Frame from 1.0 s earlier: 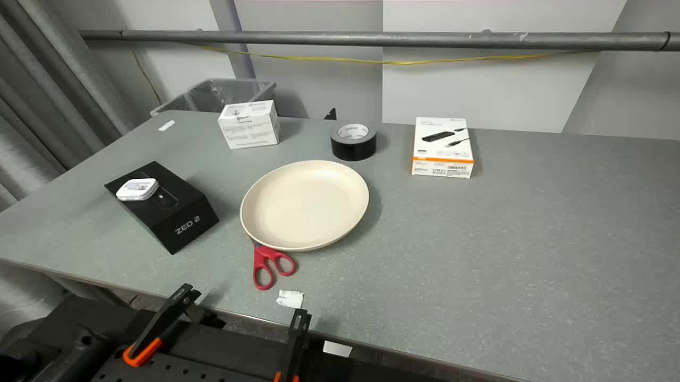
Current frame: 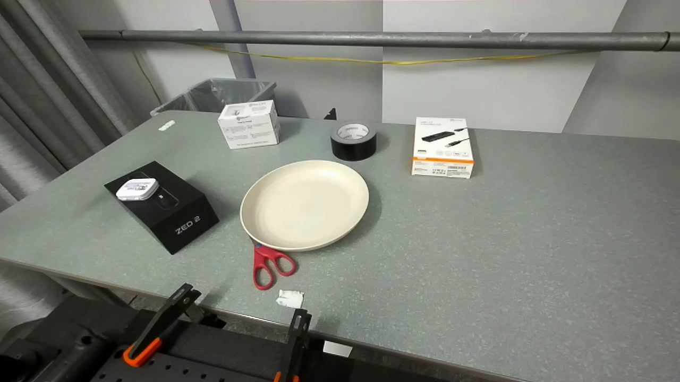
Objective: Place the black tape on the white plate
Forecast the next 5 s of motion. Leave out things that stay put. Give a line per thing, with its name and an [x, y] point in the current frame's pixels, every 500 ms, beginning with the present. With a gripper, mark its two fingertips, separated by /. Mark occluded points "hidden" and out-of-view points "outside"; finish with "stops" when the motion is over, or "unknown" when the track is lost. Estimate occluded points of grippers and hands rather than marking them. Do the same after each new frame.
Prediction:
gripper: outside [361, 15]/[298, 11] [361, 32]/[303, 29] [361, 31]/[303, 28] [367, 44]/[316, 42] [355, 97]/[315, 94] [353, 100]/[314, 98] [348, 114]/[312, 111] [354, 129]/[323, 125] [355, 140]/[335, 137] [344, 132]/[336, 131]

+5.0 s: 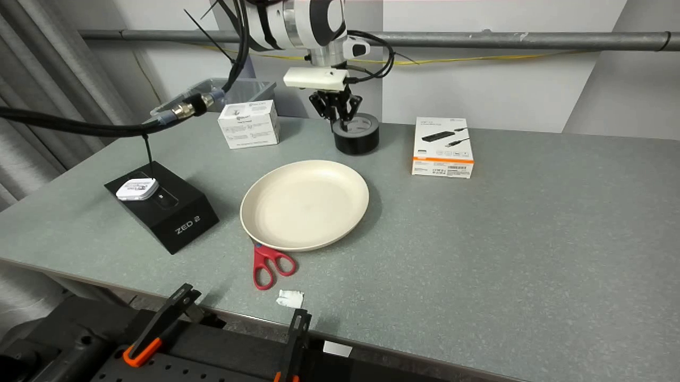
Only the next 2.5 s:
black tape roll: [356, 134] [344, 122] [320, 146] [294, 199] [295, 198] [299, 193]
gripper: [344, 132]/[336, 131] [331, 121]/[321, 121] [303, 148]/[291, 149] [273, 202]/[260, 204] [272, 197]/[259, 199] [282, 183]/[269, 184]

